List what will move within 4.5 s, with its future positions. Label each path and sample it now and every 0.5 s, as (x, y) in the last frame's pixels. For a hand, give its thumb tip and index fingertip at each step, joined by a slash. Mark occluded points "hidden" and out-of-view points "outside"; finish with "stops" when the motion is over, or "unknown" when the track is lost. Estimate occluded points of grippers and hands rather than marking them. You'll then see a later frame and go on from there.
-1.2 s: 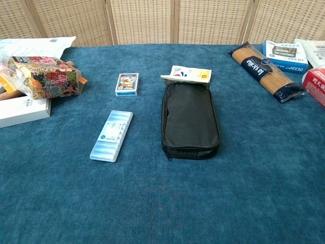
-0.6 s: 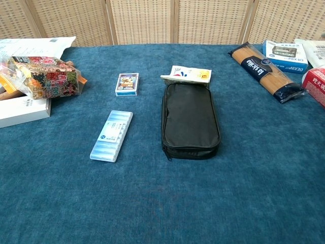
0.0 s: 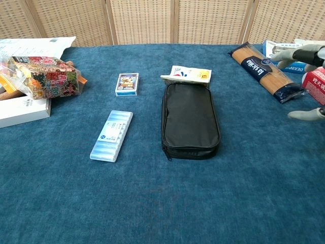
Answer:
white and yellow packet: (187, 77) (187, 77) (187, 77) (187, 77) (187, 77) (187, 77) (187, 77) (187, 76) (188, 73) (191, 65)
five-fingered robot hand: (288, 115)/(271, 58) (258, 100)/(241, 46) (230, 91)/(213, 43) (208, 86)/(193, 42) (200, 90)/(185, 51) (194, 92)/(180, 55) (192, 87)/(177, 52) (191, 82)/(175, 49) (191, 81)/(183, 62) (192, 68)/(191, 58)

